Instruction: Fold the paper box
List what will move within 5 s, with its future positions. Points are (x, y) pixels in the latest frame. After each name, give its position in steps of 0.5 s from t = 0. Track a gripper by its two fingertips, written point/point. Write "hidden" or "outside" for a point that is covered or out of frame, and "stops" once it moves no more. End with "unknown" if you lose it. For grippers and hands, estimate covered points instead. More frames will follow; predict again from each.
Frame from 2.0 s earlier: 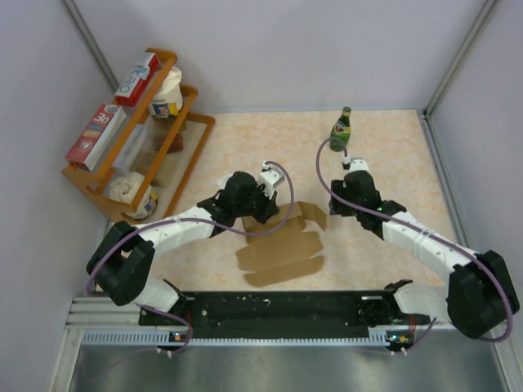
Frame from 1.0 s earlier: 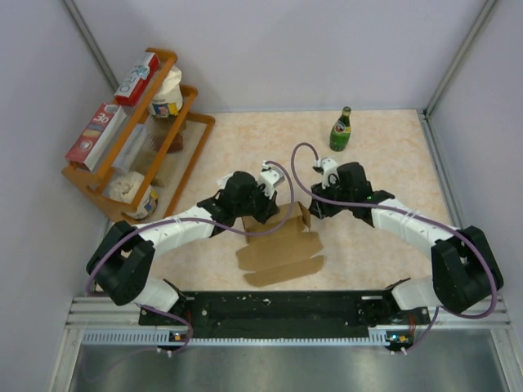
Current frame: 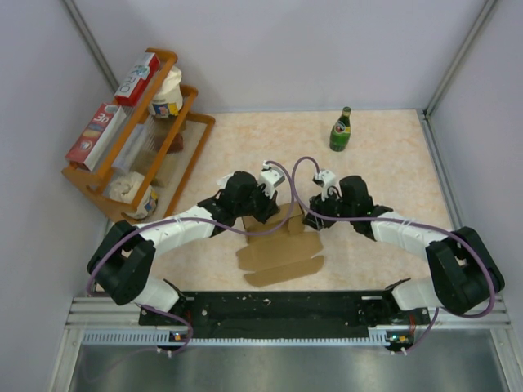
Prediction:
robot's left gripper: (279, 210)/(279, 210) (279, 210)/(279, 210) (278, 208)/(280, 210) (277, 207)/(281, 210) (276, 206)/(281, 209) (275, 205)/(280, 209) (273, 203)/(279, 208) (269, 202)/(275, 206) (244, 193)/(256, 198) (243, 205)/(254, 208) (245, 204)/(255, 208)
robot's right gripper: (303, 220)/(310, 215) (297, 219)/(304, 213) (293, 219)/(300, 213) (292, 218)/(298, 211) (290, 217)/(295, 210) (288, 217)/(293, 209) (286, 218)/(291, 209) stops

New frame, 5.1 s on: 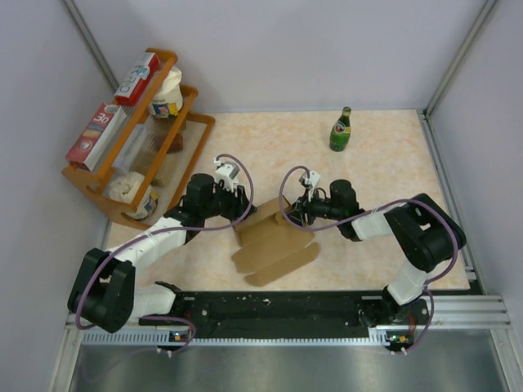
brown cardboard box: (272, 240) (271, 239) (272, 239) (274, 239) (276, 239) (277, 237) (276, 237) (284, 239) (302, 236) (317, 249) (325, 250)
robot's left gripper: (245, 205)/(256, 209) (248, 209)/(257, 212) (250, 210)/(258, 213) (251, 210)/(260, 213) (253, 209)/(261, 213) (254, 208)/(261, 212) (253, 208)/(260, 211) (238, 187)/(248, 191) (231, 193)/(242, 196) (226, 201)/(238, 203) (227, 204)/(238, 206)
robot's right gripper: (283, 215)/(287, 208) (280, 212)/(284, 206) (275, 210)/(279, 205) (273, 208)/(275, 204) (273, 205)/(274, 204) (270, 201)/(270, 201) (269, 200)/(269, 199) (278, 202)/(279, 201) (290, 198)/(291, 197) (305, 219)/(306, 216) (302, 223)/(305, 216)

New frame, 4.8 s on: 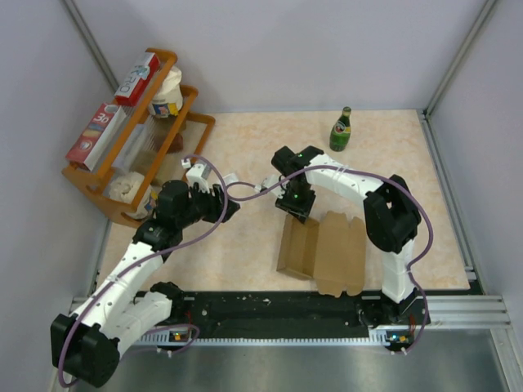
small clear plastic bag: (228, 180) (228, 180) (228, 180) (228, 180) (228, 180) (228, 180) (228, 180) (255, 183) (283, 187) (291, 189) hidden
robot's left gripper: (227, 203)/(238, 205) (227, 203)/(238, 205) (226, 200)/(238, 201) (233, 184)/(246, 184) (231, 171)/(246, 171) (227, 165)/(239, 165) (233, 175)/(236, 175) (258, 180)/(258, 180) (292, 182)/(299, 183) (282, 171)/(292, 172) (301, 198)/(311, 203)
robot's right gripper: (303, 223)/(305, 216) (304, 222)/(308, 212) (319, 215)/(329, 203) (347, 209)/(363, 210) (334, 205)/(349, 208) (332, 205)/(346, 207) (332, 204)/(347, 207) (337, 204)/(352, 206) (342, 204)/(357, 207) (346, 204)/(360, 209) (360, 202)/(373, 210)

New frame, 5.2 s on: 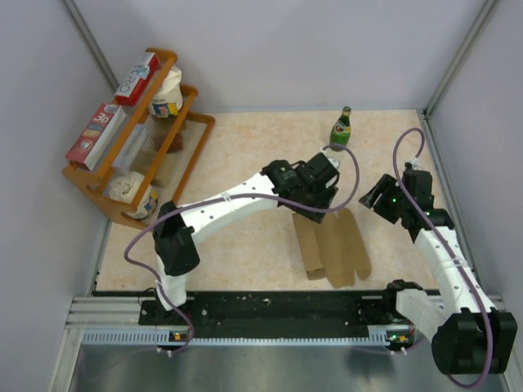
brown cardboard box: (330, 247) (330, 247) (330, 247) (325, 253) (315, 277) (312, 272) (307, 261) (303, 251) stops
robot's left gripper: (301, 210)/(319, 219) (305, 223)/(323, 233) (303, 226)/(319, 236) (295, 231)/(303, 236) (285, 239)/(286, 240) (276, 244)/(276, 244) (268, 237)/(268, 237) (269, 234)/(269, 234) stops
robot's right gripper: (362, 200)/(375, 209) (368, 198)/(381, 207) (368, 200)/(381, 209) (367, 201)/(379, 210) (367, 201)/(379, 210) (356, 196)/(368, 202) (327, 174)/(340, 178) (300, 164)/(311, 165) (301, 181)/(311, 181) (299, 190)/(308, 190) (302, 189)/(303, 189)

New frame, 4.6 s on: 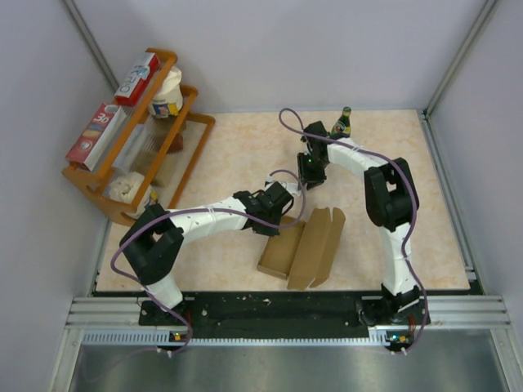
small clear plastic bag: (291, 189) (297, 181) (307, 160) (310, 197) (300, 222) (284, 235) (284, 235) (284, 235) (284, 235) (286, 235) (290, 238)
robot's left gripper: (271, 233)/(271, 233) (271, 233)/(271, 233) (271, 233)/(271, 233) (272, 229)/(272, 229) (272, 229)/(272, 229) (273, 228)/(273, 228) (273, 229)/(273, 229) (273, 229)/(273, 229) (273, 229)/(273, 229) (269, 232)/(275, 233) (272, 223)/(279, 224)
robot's right gripper: (299, 189)/(306, 189) (302, 187)/(302, 187) (317, 155)/(317, 155) (321, 196)/(322, 196) (311, 210)/(318, 210) (325, 214)/(346, 214) (335, 222)/(361, 227) (333, 233)/(347, 237) (330, 234)/(337, 236) (333, 233)/(333, 233) (335, 231)/(336, 231)

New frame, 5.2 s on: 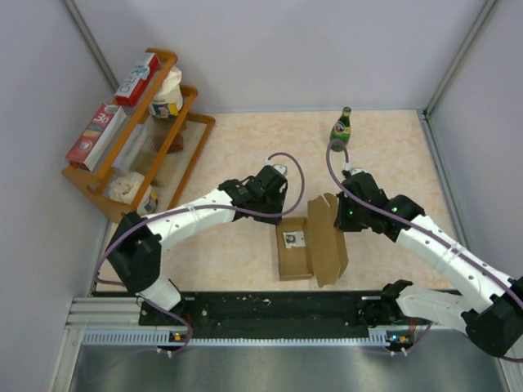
brown cardboard box: (312, 242) (313, 224) (314, 212) (313, 207) (310, 216) (310, 220) (311, 222) (311, 223) (311, 224) (309, 223) (303, 220)
small clear plastic bag: (294, 239) (296, 226) (296, 218) (297, 215) (297, 225) (299, 230) (299, 233) (300, 236) (301, 238) (299, 238) (294, 237)
robot's left gripper: (272, 219)/(279, 220) (255, 203)/(263, 205) (249, 202)/(253, 203) (248, 202)/(248, 202) (252, 200)/(256, 201) (265, 194)/(273, 202) (270, 198)/(277, 209) (274, 204)/(278, 211) (281, 205)/(281, 206) (281, 207)/(281, 207) (274, 200)/(274, 200)
robot's right gripper: (336, 224)/(336, 224) (329, 200)/(329, 200) (319, 187)/(319, 187) (317, 184)/(317, 183) (307, 194)/(307, 193) (307, 201)/(307, 200) (307, 201)/(307, 200) (306, 202)/(307, 202) (306, 202)/(306, 202) (303, 206)/(307, 187) (320, 187)/(347, 174)

